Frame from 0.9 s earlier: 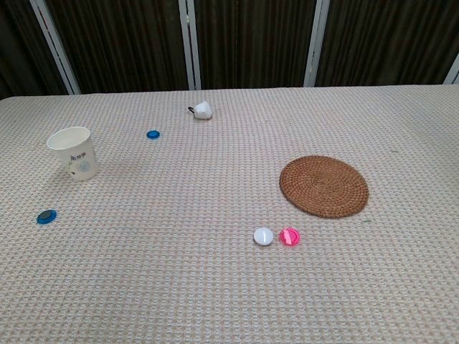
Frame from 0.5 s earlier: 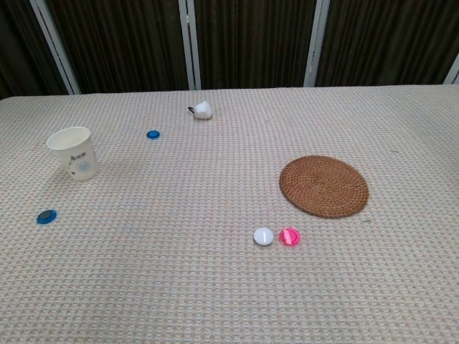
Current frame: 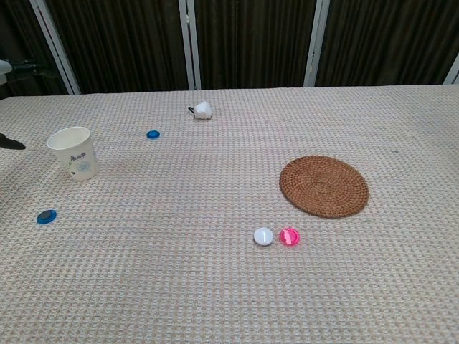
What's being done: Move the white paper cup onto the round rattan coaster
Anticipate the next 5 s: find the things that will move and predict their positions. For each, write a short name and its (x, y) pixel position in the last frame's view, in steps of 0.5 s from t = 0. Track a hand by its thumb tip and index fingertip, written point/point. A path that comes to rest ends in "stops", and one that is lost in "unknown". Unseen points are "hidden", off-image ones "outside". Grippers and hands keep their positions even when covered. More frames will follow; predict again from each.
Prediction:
white paper cup: (75, 153) (75, 153) (86, 145) (169, 148) (227, 183) (226, 183) (225, 183) (225, 183) (225, 183) (226, 179) (243, 158)
left robot hand: (24, 148)/(57, 76) (63, 165)/(88, 122) (81, 157)/(96, 120) (164, 161)/(184, 120) (216, 203)/(248, 156) (123, 146)/(143, 69) outside outside outside outside outside
right robot hand: outside outside outside outside outside outside outside (361, 181)/(289, 97) (250, 196)/(194, 128) (242, 193)/(210, 153) (251, 165)/(235, 130)

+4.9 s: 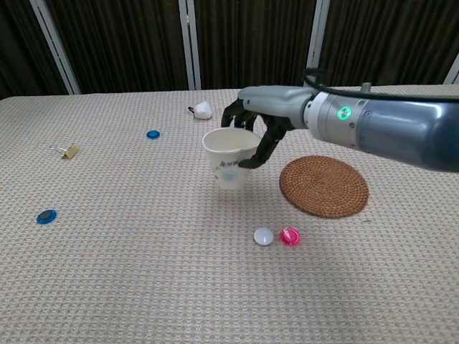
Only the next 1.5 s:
white paper cup: (231, 158) (290, 160) (337, 162) (334, 161)
right robot hand: (239, 165)/(223, 129) (298, 167)/(283, 132) (348, 166)/(332, 124) (361, 158)/(336, 82)

